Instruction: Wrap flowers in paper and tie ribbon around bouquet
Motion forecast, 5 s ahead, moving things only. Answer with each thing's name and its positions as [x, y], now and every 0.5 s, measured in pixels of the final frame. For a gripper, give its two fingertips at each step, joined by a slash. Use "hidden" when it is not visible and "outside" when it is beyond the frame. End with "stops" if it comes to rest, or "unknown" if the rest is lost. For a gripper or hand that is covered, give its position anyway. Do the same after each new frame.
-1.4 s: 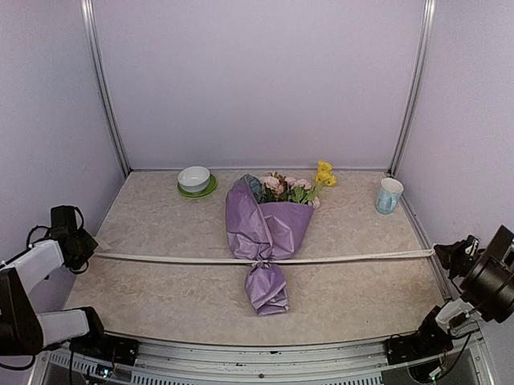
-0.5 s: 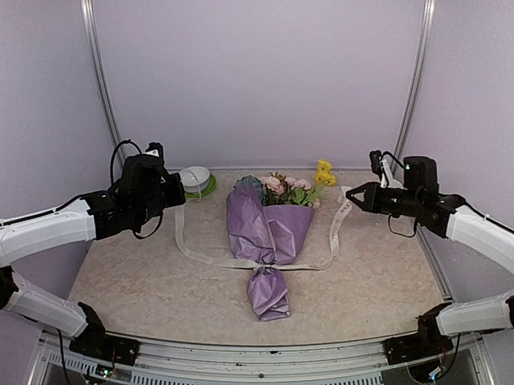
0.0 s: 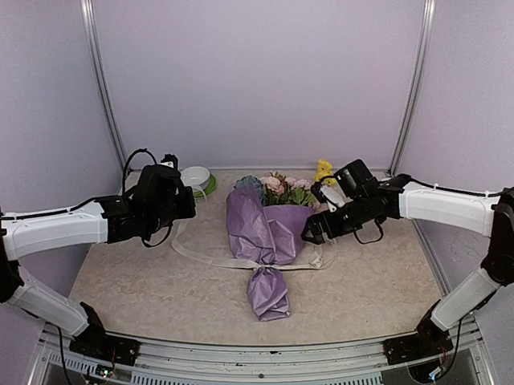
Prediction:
purple-wrapped flower bouquet: [271, 231] [274, 232] [277, 232] [279, 233] [280, 232] [280, 232] [295, 212] [286, 220] [284, 224] stops
cream printed ribbon: [254, 264] [254, 264] [255, 264] [254, 264] [244, 264] [243, 264] [245, 223] [245, 243] [249, 250] [251, 248] [245, 235]
robot's left gripper: [188, 196]/[188, 196] [187, 198]/[187, 198] [184, 198]/[184, 198] [176, 189]/[176, 189] [177, 171]/[177, 171] [173, 187]/[173, 187] [125, 187]/[125, 187] [96, 216]/[96, 216] [143, 181]/[143, 181] [217, 135]/[217, 135] [197, 99]/[197, 99]
robot's right gripper: [302, 237]/[327, 229] [254, 212]/[263, 206] [286, 216]/[286, 216] [291, 220]/[296, 222] [333, 201]/[348, 201] [334, 251]/[347, 253] [374, 233]/[375, 233] [371, 254]/[371, 254] [357, 246]/[362, 248] [304, 229]/[316, 214] [258, 253]/[258, 219]

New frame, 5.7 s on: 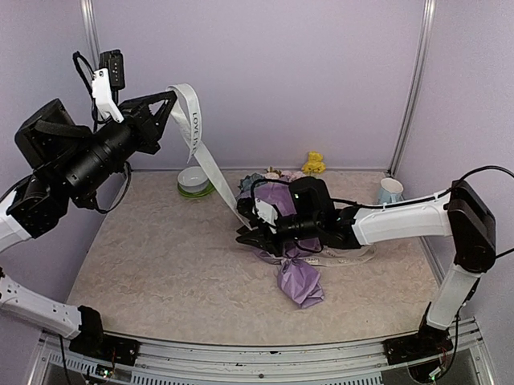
cream printed ribbon: [244, 223] [262, 233] [289, 250] [292, 253] [293, 253] [295, 255] [295, 254] [288, 249] [283, 252] [291, 267] [293, 270]
robot's left gripper: [174, 94]/[174, 94] [156, 121]/[156, 121] [156, 243]/[187, 240] [216, 245]/[246, 262] [254, 236]/[275, 254] [253, 243]/[253, 243] [252, 230]/[252, 230] [244, 206]/[244, 206] [231, 215]/[231, 215] [239, 277]/[263, 299] [232, 244]/[255, 264]
robot's right gripper: [237, 240]/[238, 234] [243, 239]/[243, 239] [257, 228]/[257, 228] [247, 234]/[247, 234] [248, 228]/[248, 228] [250, 235]/[251, 233] [259, 249]/[265, 238] [256, 251]/[262, 238] [258, 242]/[258, 242] [264, 237]/[264, 237] [263, 239]/[263, 239]

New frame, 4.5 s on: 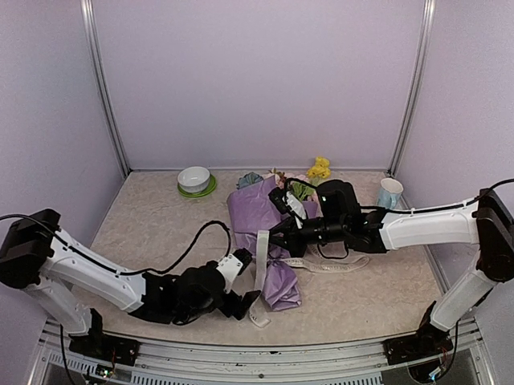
cream printed ribbon: [292, 269] [293, 270] [295, 270] [296, 270] [296, 269] [297, 267] [299, 266] [266, 244] [257, 255] [258, 260] [259, 265]
robot's left gripper: [234, 271]/[260, 293] [236, 242]/[257, 264] [266, 243]/[273, 258] [275, 252]/[275, 252] [270, 255]/[270, 255] [269, 257]/[269, 257] [270, 259]/[270, 259] [264, 268]/[264, 268] [266, 268]/[266, 268] [265, 268]/[265, 268] [266, 275]/[266, 275]
robot's right gripper: [264, 237]/[264, 237] [263, 240]/[263, 240] [267, 242]/[268, 242] [271, 241]/[271, 240] [309, 220]/[324, 211] [312, 254]/[319, 251] [322, 221]/[322, 221] [211, 164]/[211, 164] [190, 205]/[205, 194] [248, 185]/[256, 167] [201, 212]/[220, 201]

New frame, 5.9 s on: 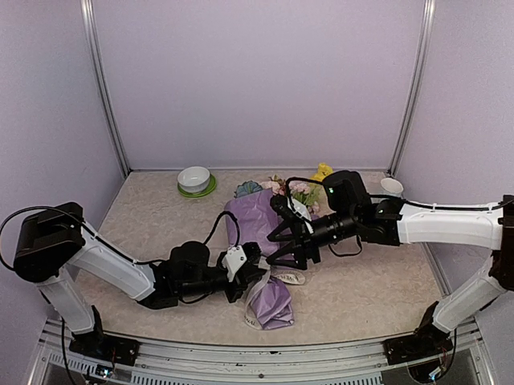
cream printed ribbon: [262, 281] [262, 281] [251, 277] [244, 274] [244, 273] [245, 271] [259, 274] [273, 283] [279, 288] stops
robot's left gripper: [264, 271]/[264, 271] [265, 271]/[265, 271] [228, 227]/[250, 241] [207, 241]/[231, 248] [185, 256]/[206, 254] [192, 241]/[192, 241] [253, 262]/[253, 262] [323, 315]/[323, 315] [350, 342]/[350, 344] [337, 296]/[341, 340] [246, 227]/[259, 248]
robot's right gripper: [268, 260]/[269, 238] [263, 266]/[263, 264] [265, 262]/[265, 262] [266, 262]/[266, 262] [266, 264]/[266, 264] [268, 264]/[268, 264] [267, 253]/[267, 253] [266, 249]/[266, 249] stops

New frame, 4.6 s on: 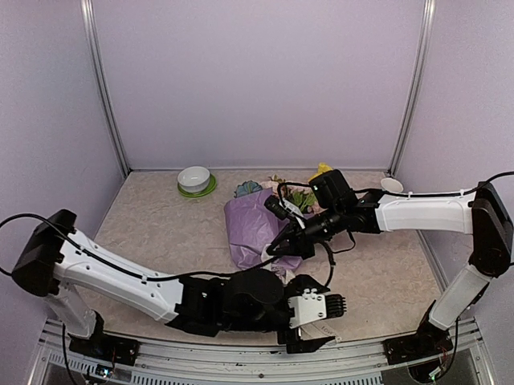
robot's left gripper: [327, 290]/[333, 335] [241, 240]/[255, 266] [257, 243]/[267, 259] [268, 252]/[268, 252] [272, 256]/[272, 256] [273, 257]/[273, 257] [275, 264]/[275, 264] [274, 266]/[274, 266] stops
robot's right gripper: [269, 251]/[269, 251] [266, 247]/[266, 247] [264, 246]/[264, 246] [267, 249]/[268, 242] [282, 283]/[286, 271] [281, 284]/[281, 283] [305, 291]/[305, 291] [291, 293]/[295, 286] [290, 266]/[295, 259] [285, 273]/[287, 268] [287, 277]/[287, 277]

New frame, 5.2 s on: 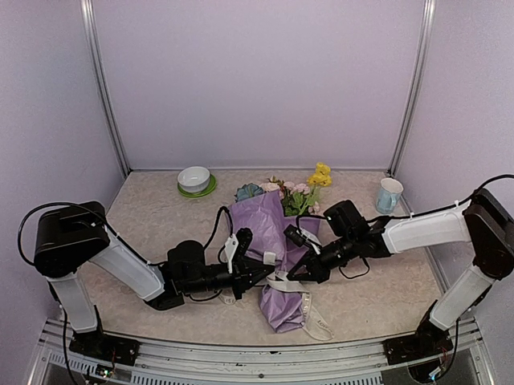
purple-wrapped flower bouquet: [275, 246] [279, 247] [283, 248] stops
robot's left gripper: [273, 268]/[273, 268] [277, 275]/[277, 275] stops
robot's right gripper: [288, 277]/[288, 277] [292, 278]/[292, 278] [296, 290]/[295, 287] [293, 269]/[297, 260] [294, 266]/[295, 265] [296, 279]/[298, 277] [286, 293]/[286, 291] [283, 294]/[284, 292] [287, 277]/[290, 270] [293, 268]/[296, 264] [289, 290]/[290, 286]

